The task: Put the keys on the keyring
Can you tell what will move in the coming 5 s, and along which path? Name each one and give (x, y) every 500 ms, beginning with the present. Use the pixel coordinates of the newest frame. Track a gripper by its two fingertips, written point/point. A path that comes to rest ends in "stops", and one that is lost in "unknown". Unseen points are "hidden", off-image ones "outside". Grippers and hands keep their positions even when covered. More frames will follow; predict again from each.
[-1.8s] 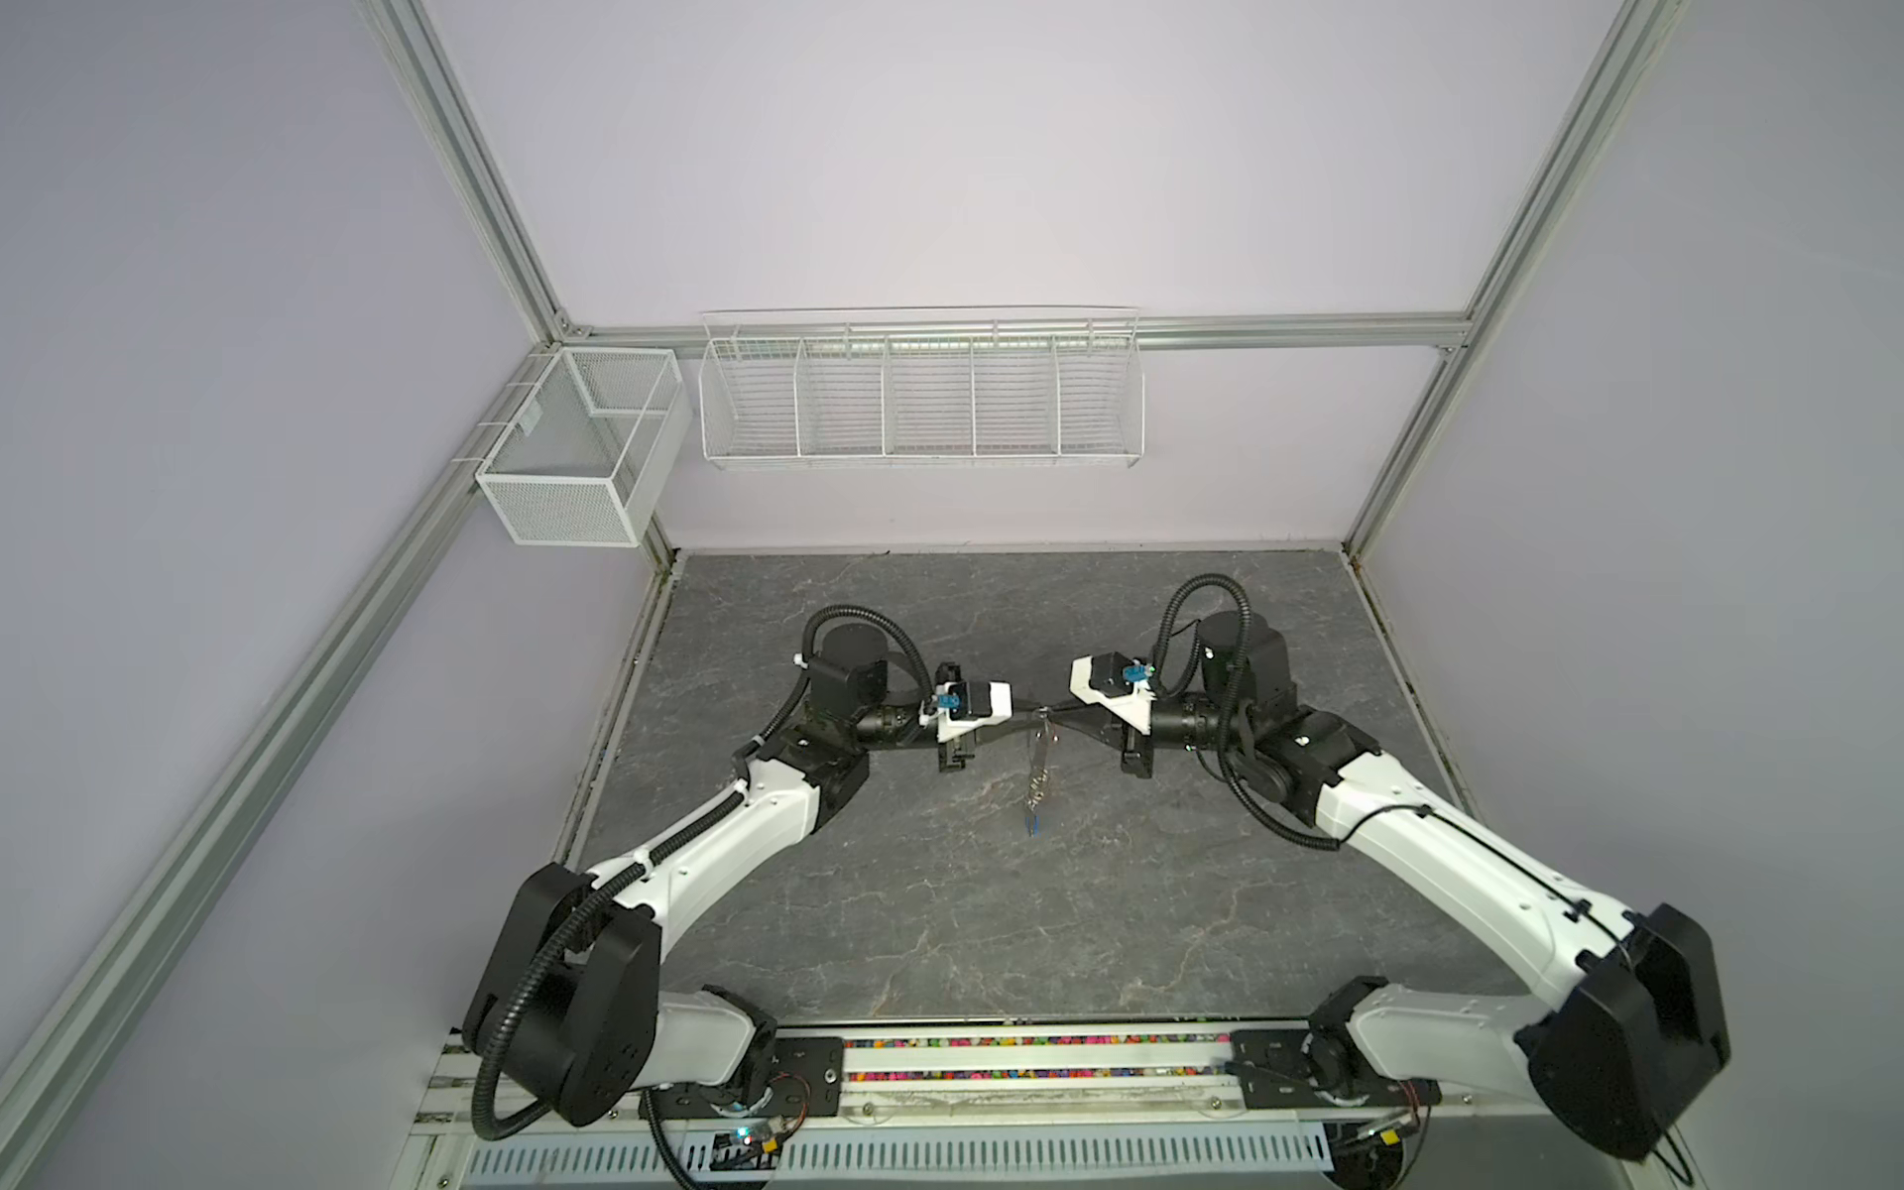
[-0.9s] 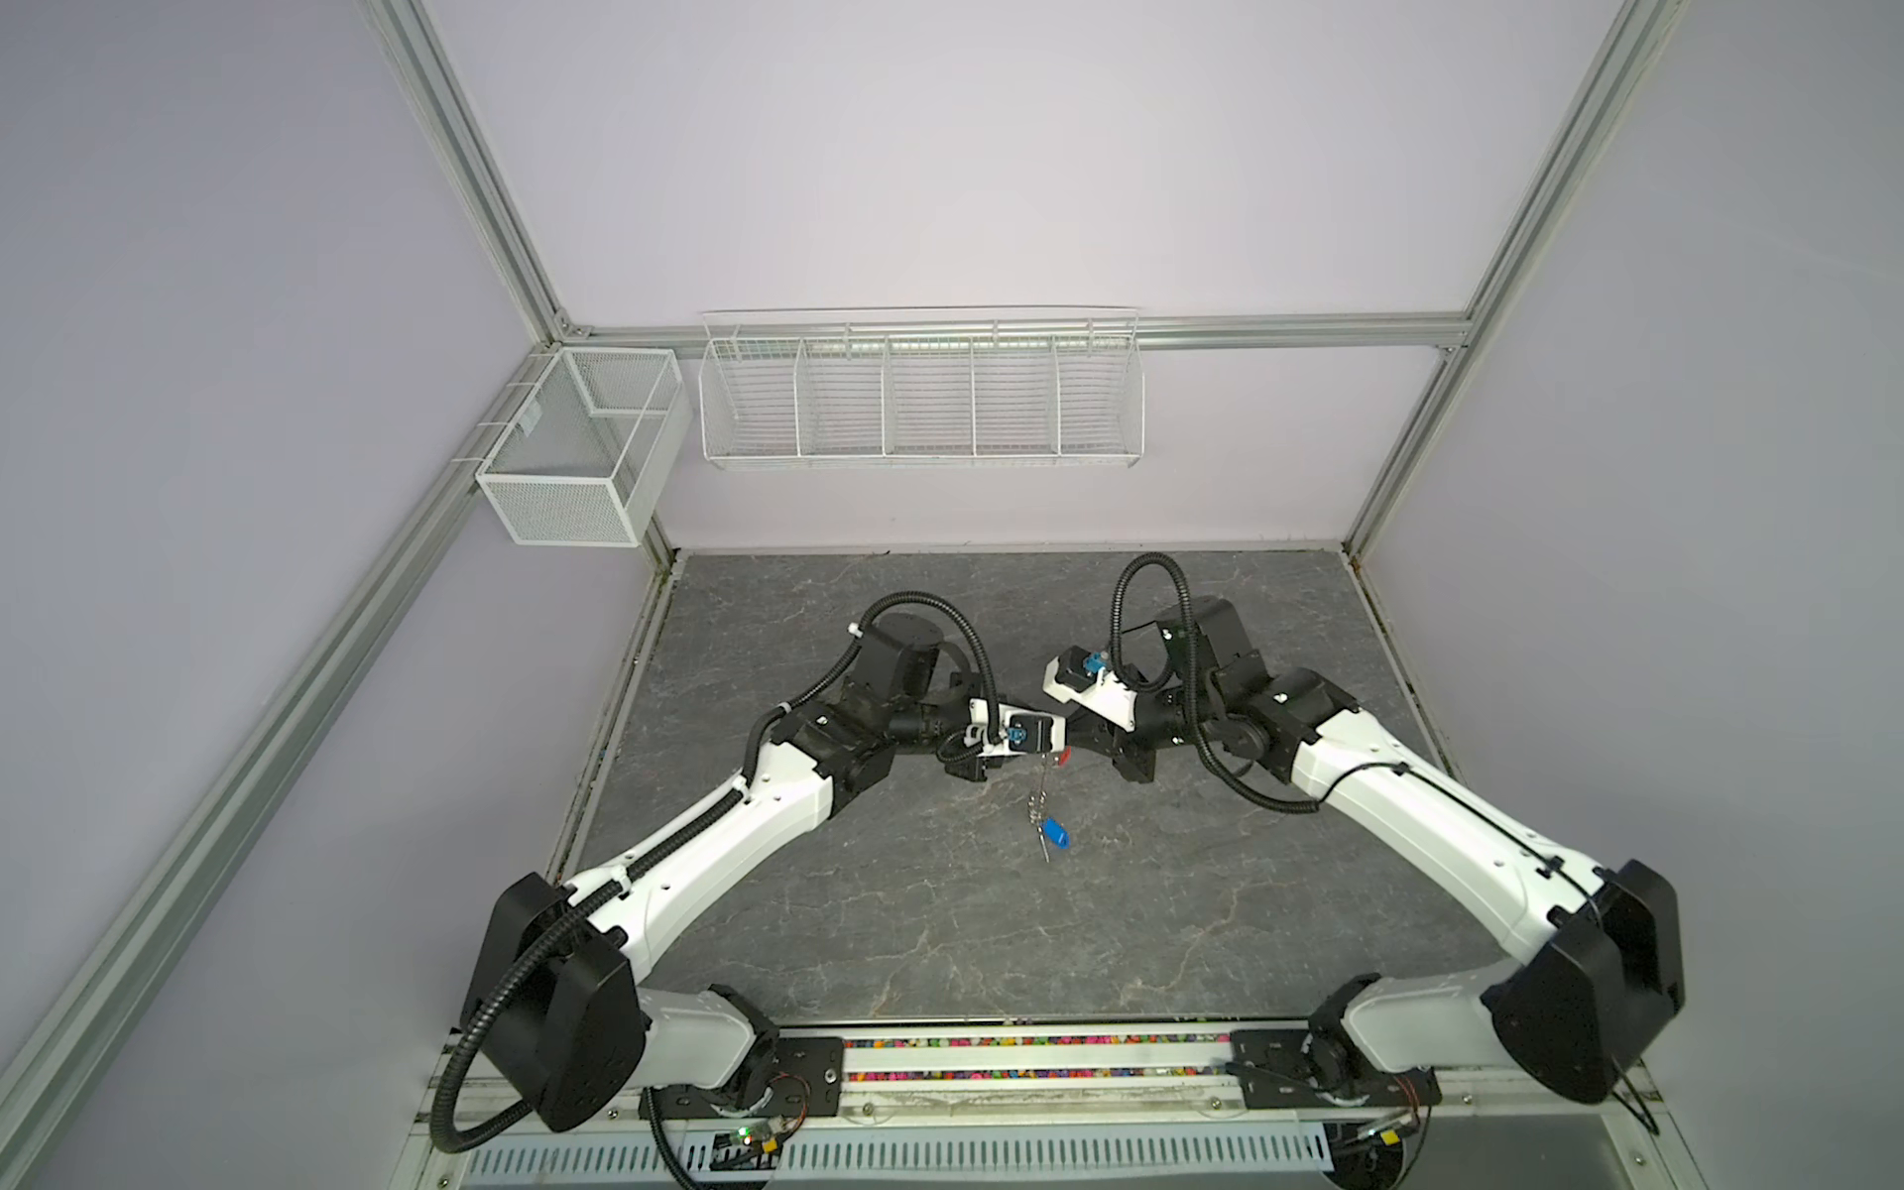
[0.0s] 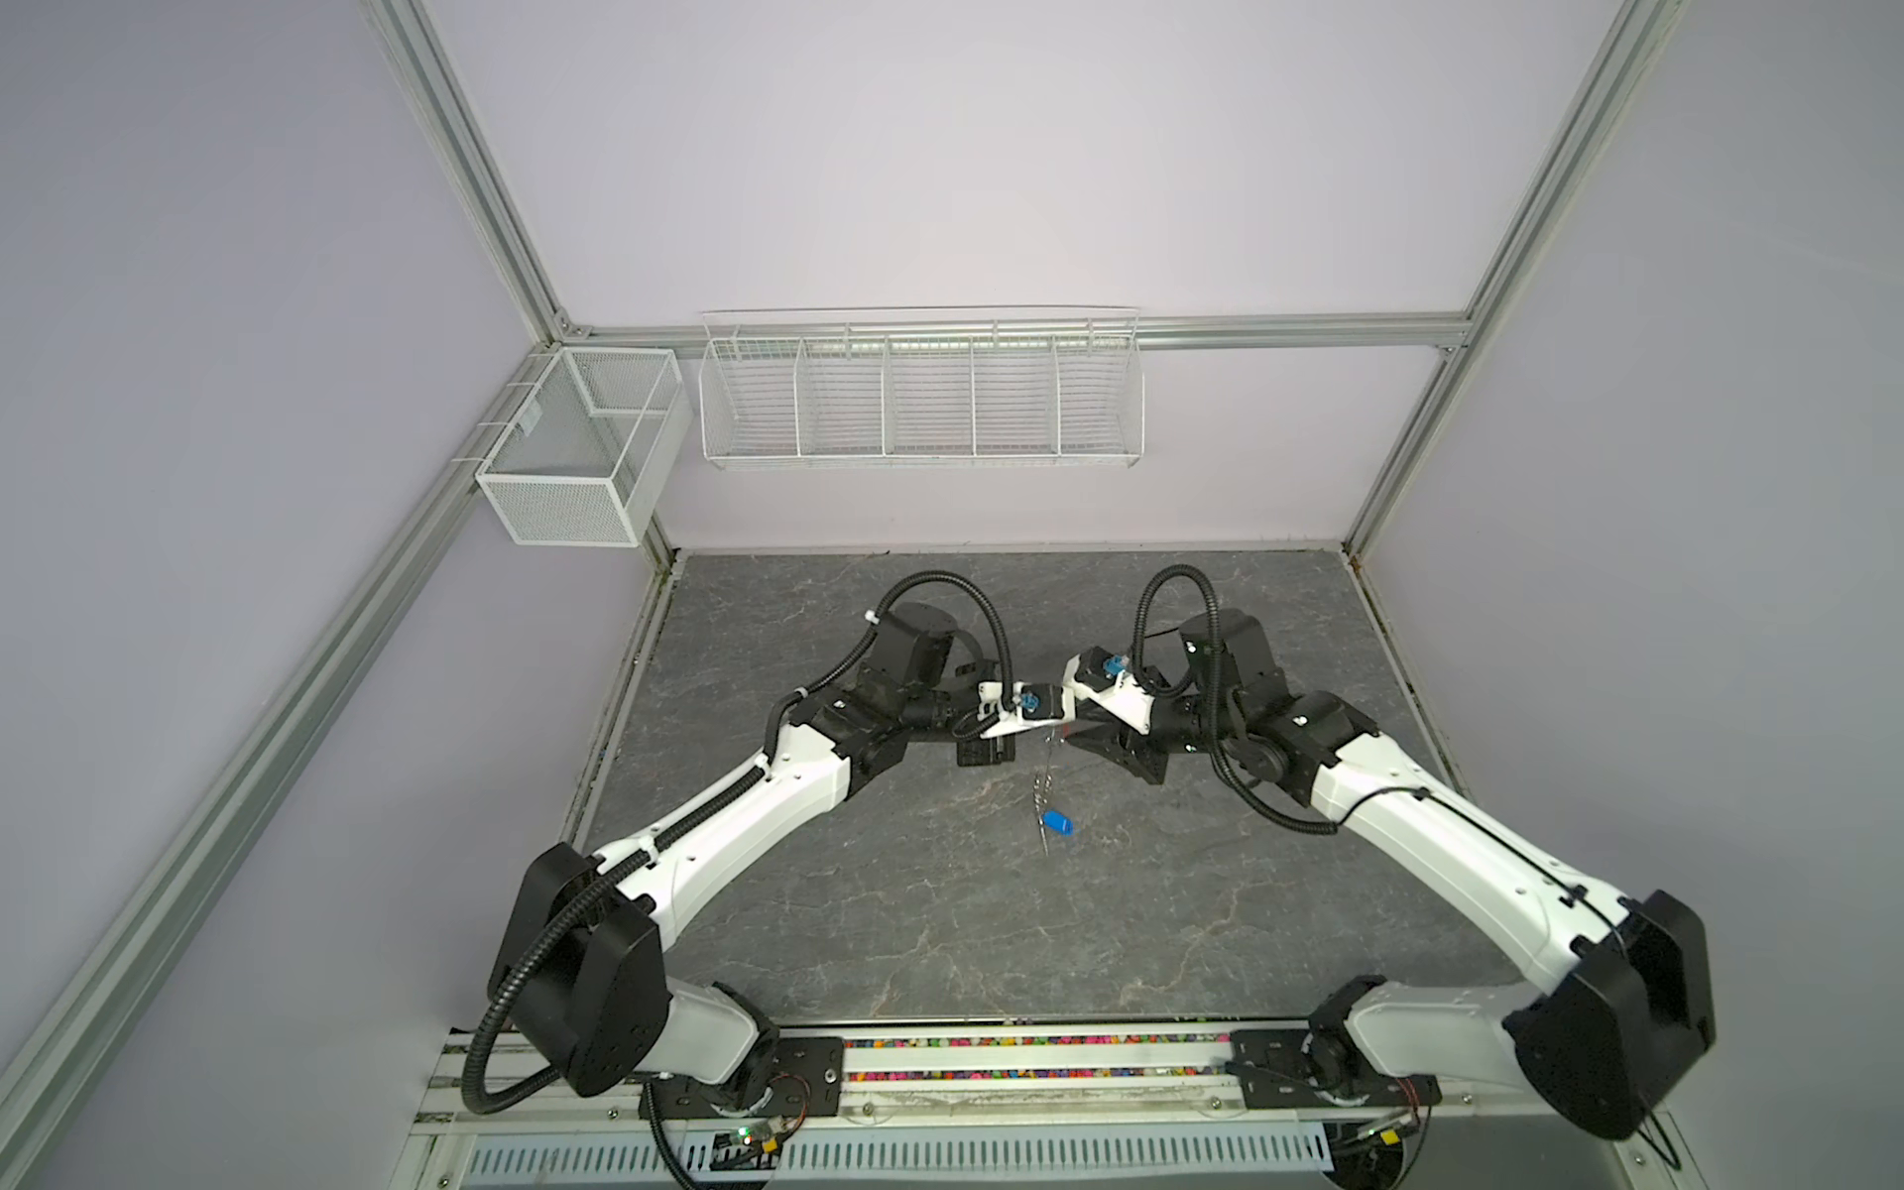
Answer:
large metal keyring: (1047, 768) (1050, 735) (1050, 750) (1055, 734) stops
key with blue tag: (1056, 824) (1047, 779) (1041, 809) (1052, 796) (1040, 784) (1041, 788) (1045, 778) (1045, 779) (1042, 789) (1051, 782) (1058, 782)
key with red tag: (1065, 732) (1068, 705) (1071, 699) (1068, 689) (1068, 682) (1073, 686) (1072, 687) hidden hidden hidden hidden
robot's left gripper: (1053, 715)/(1053, 717) (1053, 691)/(1053, 692) (1057, 699)/(1058, 700) (1051, 685)/(1051, 687) (1052, 669)/(1053, 670) stops
robot's right gripper: (1069, 735)/(1077, 712) (1074, 718)/(1084, 694) (1069, 701)/(1078, 681) (1070, 691)/(1071, 689) (1074, 682)/(1075, 679) (1095, 689)/(1104, 666) (1092, 685)/(1097, 666) (1083, 679)/(1086, 666) (1081, 694)/(1084, 676) (1082, 686)/(1083, 681) (1078, 681)/(1082, 664)

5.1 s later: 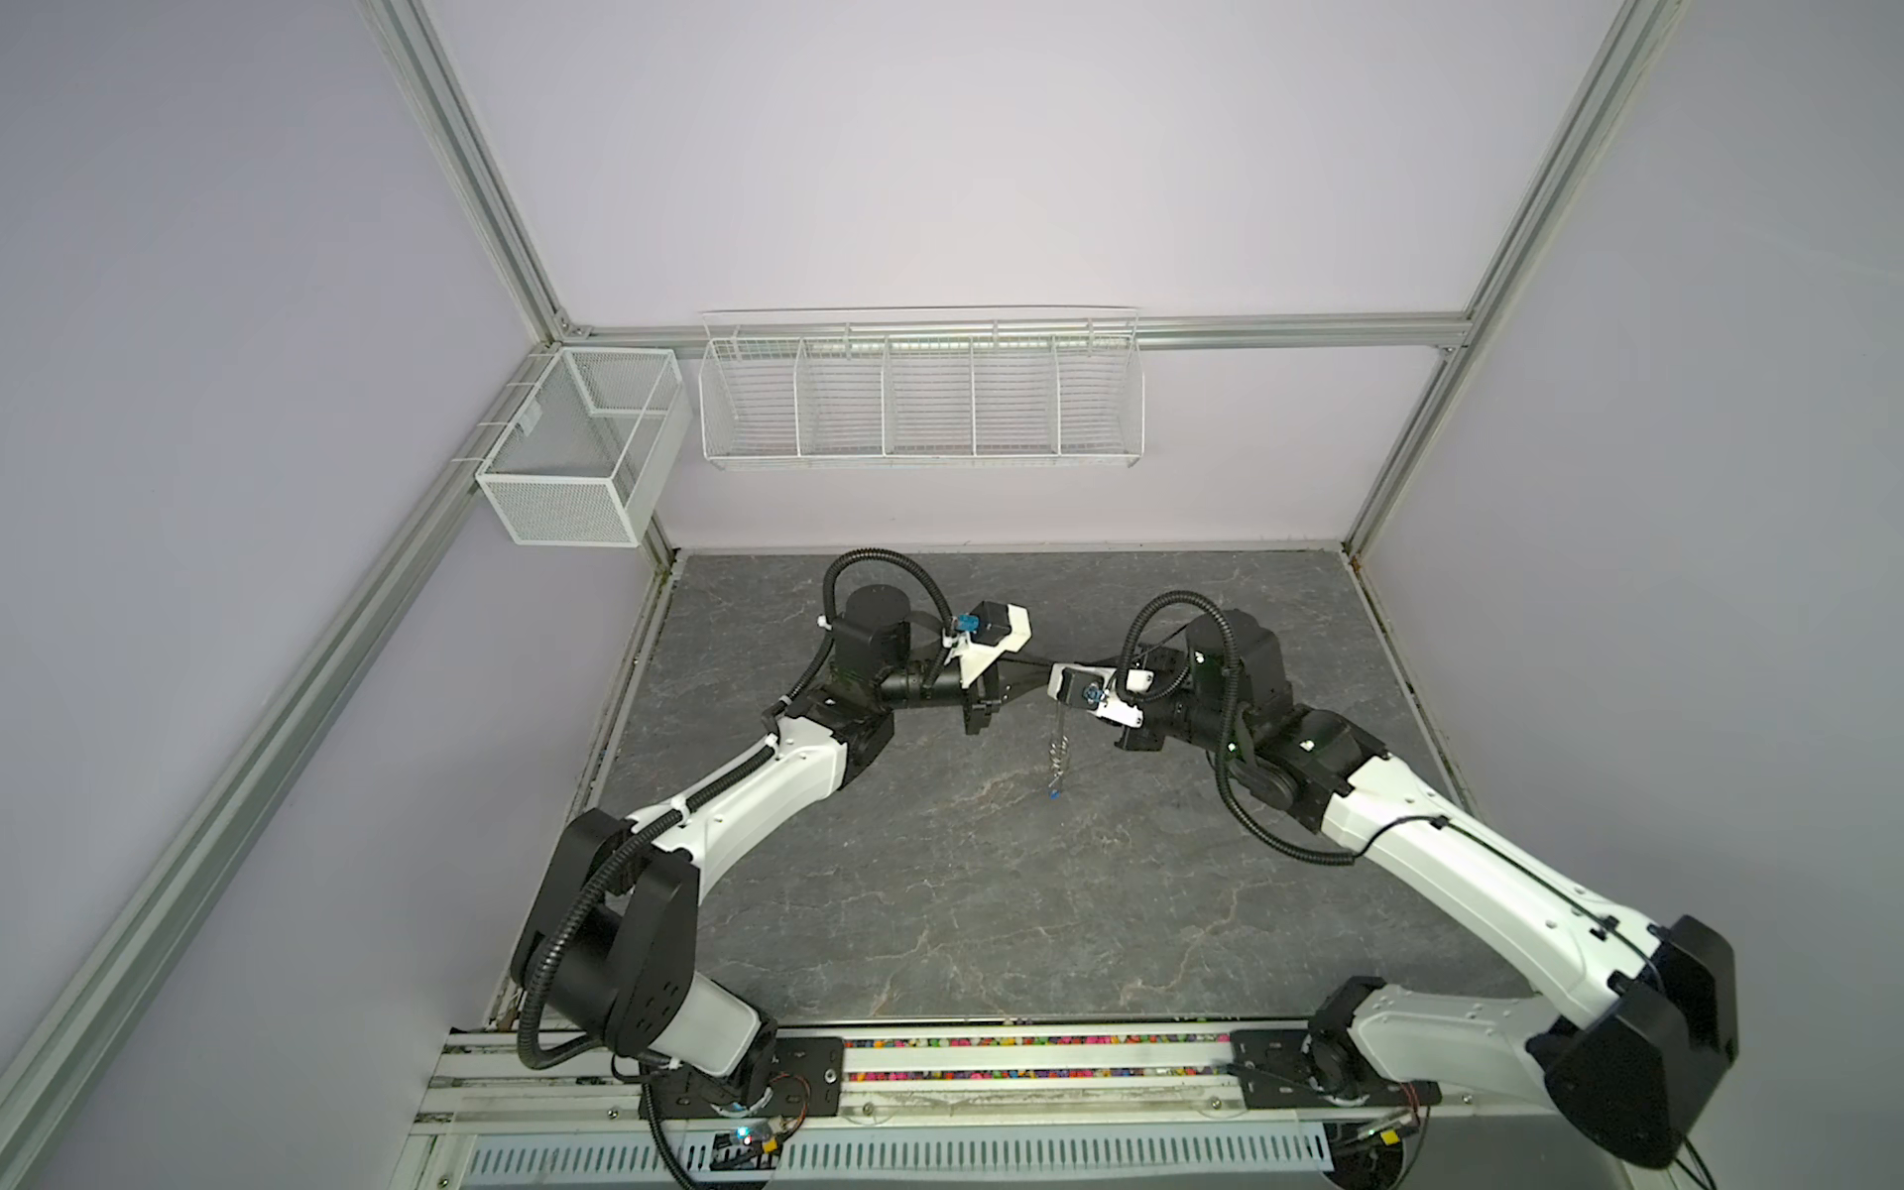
key with red tag: hidden hidden (1068, 675) (1074, 682) (1074, 686) (1075, 692) (1077, 698) (1085, 715) stops
robot's right gripper: (1076, 679)/(1081, 662) (1072, 671)/(1073, 669) (1076, 666)/(1082, 651) (1090, 675)/(1096, 656) (1075, 671)/(1079, 657) (1072, 664)/(1073, 662) (1078, 676)/(1079, 674) (1082, 694)/(1082, 693) (1078, 702)/(1078, 699) (1074, 704)/(1075, 702) (1079, 705)/(1083, 688)

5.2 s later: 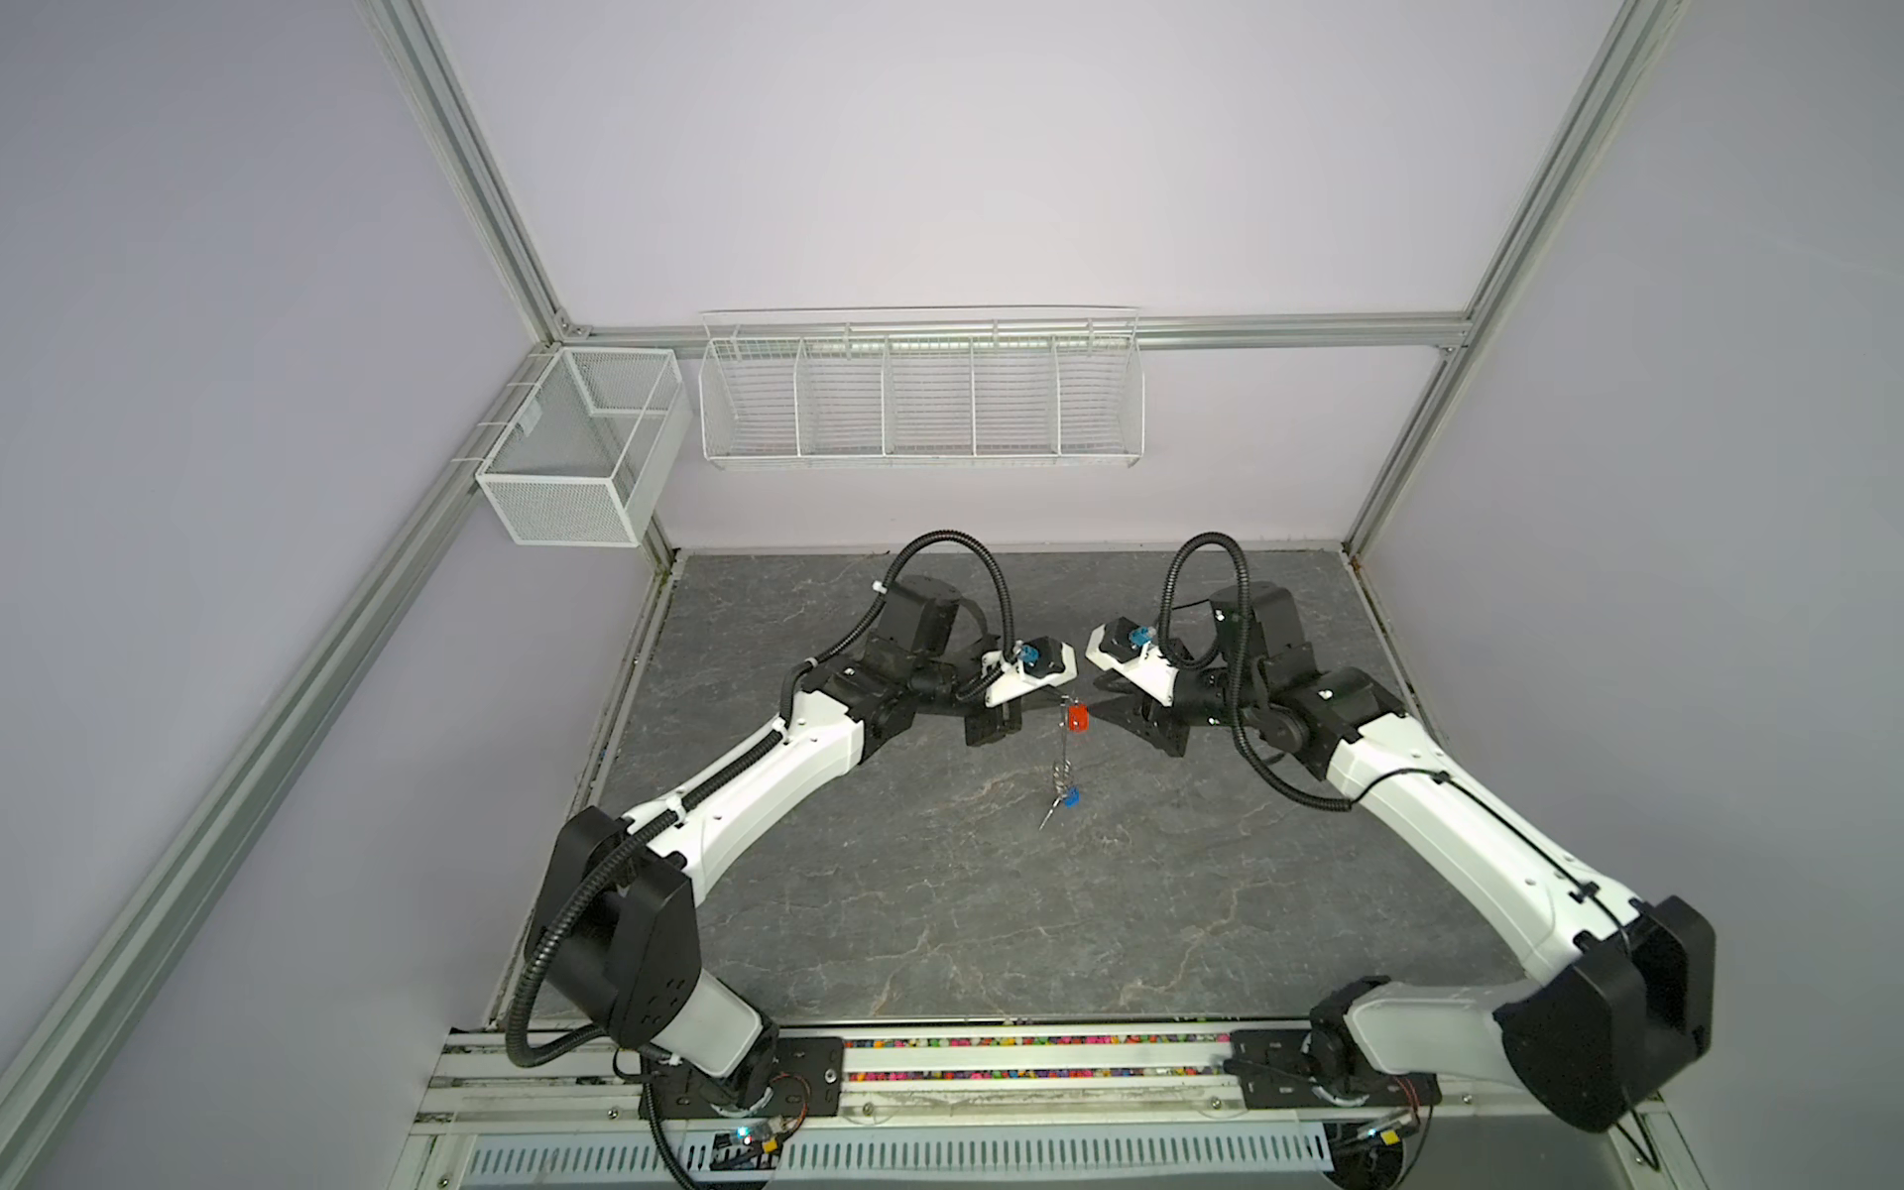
large metal keyring: (1065, 747) (1059, 732) (1064, 722) (1063, 713) (1067, 714) (1074, 717) (970, 694) (989, 707) (1061, 730) (1098, 747) (1098, 747)
key with blue tag: (1068, 800) (1059, 782) (1052, 778) (1057, 774) (1060, 781) (1062, 791) (973, 751) (954, 721) (1011, 704) (1044, 702) (1044, 702)
key with red tag: (1077, 717) (1083, 693) (1083, 683) (1088, 667) (1093, 659) (1098, 654) (983, 638) (1023, 682) hidden hidden (1163, 782)
robot's left gripper: (1061, 698)/(1061, 699) (1070, 678)/(1071, 680) (1074, 666)/(1074, 667) (1079, 655)/(1079, 657) (1073, 659)/(1073, 660) (1058, 648)/(1068, 680) (878, 559)/(914, 584) (895, 592)/(928, 614) (923, 609)/(952, 632) (865, 651)/(905, 667) (736, 722)/(787, 717)
robot's right gripper: (1090, 707)/(1098, 683) (1081, 701)/(1090, 678) (1083, 688)/(1084, 686) (1075, 674)/(1076, 671) (1089, 667)/(1090, 664) (1098, 657)/(1099, 655) (984, 635)/(984, 632) (1031, 693)/(1032, 692) (1132, 758)/(1133, 756) (1177, 761)/(1212, 715) (1221, 725)/(1279, 705)

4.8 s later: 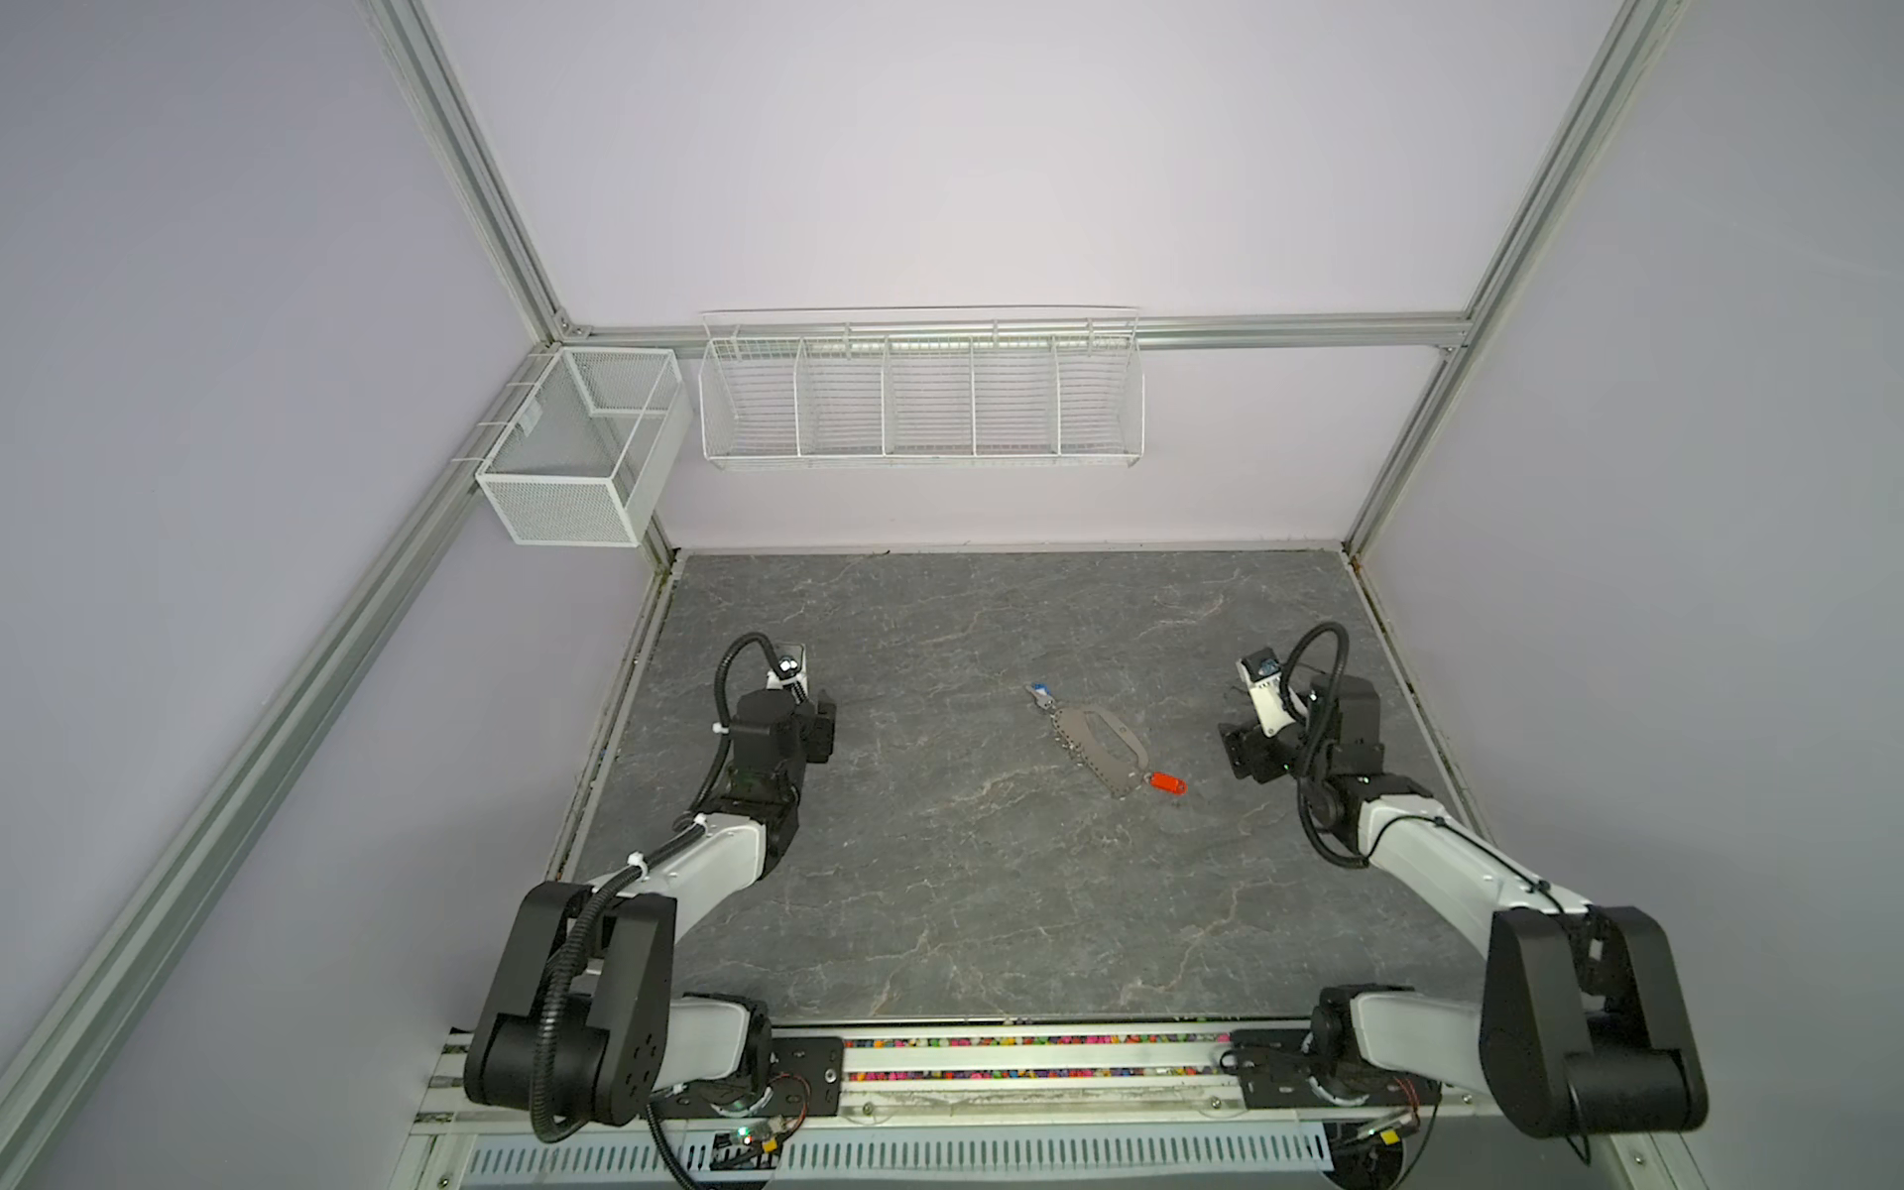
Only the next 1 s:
robot's left gripper: (768, 692)/(818, 695) (737, 729)/(790, 722) (738, 706)/(793, 700)

